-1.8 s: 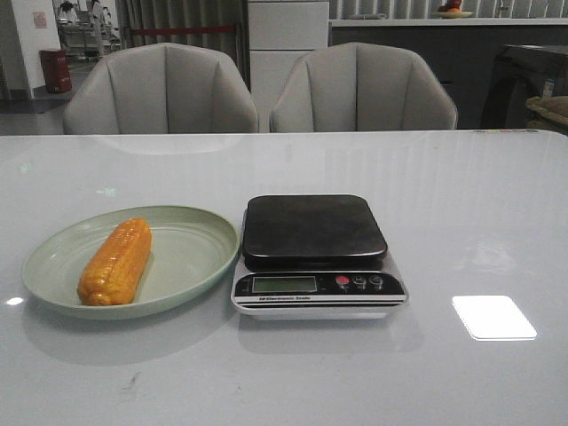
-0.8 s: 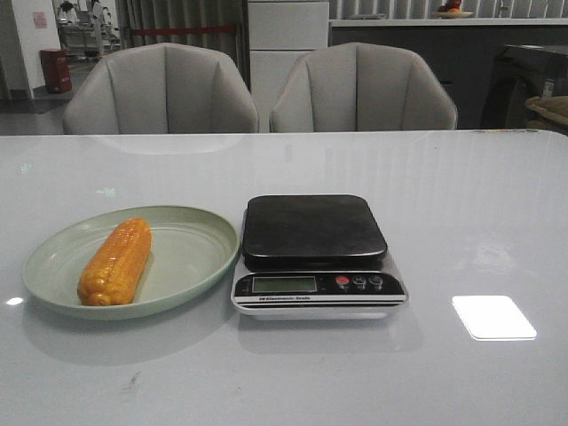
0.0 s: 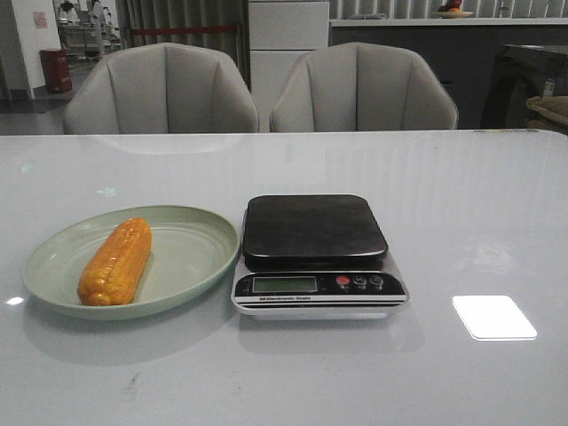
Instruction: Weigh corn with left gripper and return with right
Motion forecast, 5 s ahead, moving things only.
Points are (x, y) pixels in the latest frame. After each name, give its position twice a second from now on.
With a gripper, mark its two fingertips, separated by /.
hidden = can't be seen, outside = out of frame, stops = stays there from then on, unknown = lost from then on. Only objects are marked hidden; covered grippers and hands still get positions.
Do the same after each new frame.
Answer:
orange corn cob: (115, 263) (115, 263) (115, 263) (115, 263) (123, 256) (173, 234) (260, 216) (304, 232) (338, 238) stops
robot's left gripper: outside outside outside (36, 204)/(96, 210) (107, 263)/(159, 267) (167, 209)/(193, 208) (279, 208)/(306, 206) (291, 209)/(341, 201) (259, 185)/(310, 173) (90, 150)/(146, 141) outside

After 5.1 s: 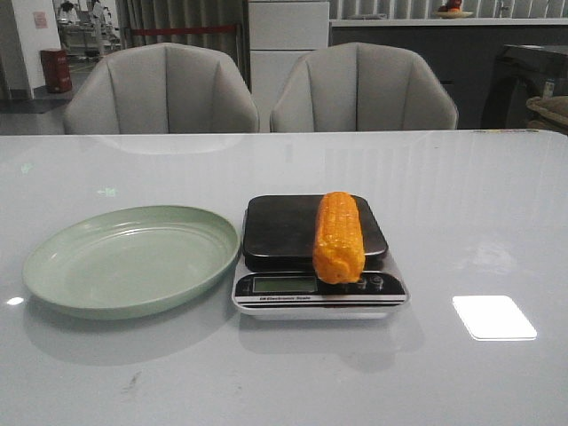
orange corn cob: (338, 238) (338, 238) (338, 238) (338, 238) (338, 238) (338, 238) (338, 238) (338, 238) (337, 237) (266, 230) (157, 219)
robot's right gripper: outside outside outside outside outside outside (413, 116)/(491, 119) (303, 162)/(373, 164) (301, 237)/(367, 241) (241, 191)/(289, 199) (127, 210)/(176, 223)

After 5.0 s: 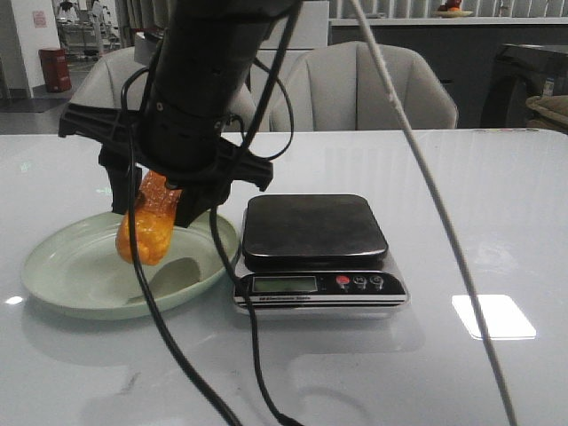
orange corn cob: (149, 218) (119, 243) (92, 264) (101, 263) (95, 264) (98, 264) stops
robot's right gripper: (123, 216)/(172, 228) (104, 210)/(168, 228) (246, 123)/(309, 126) (372, 56)/(441, 55) outside outside outside stops

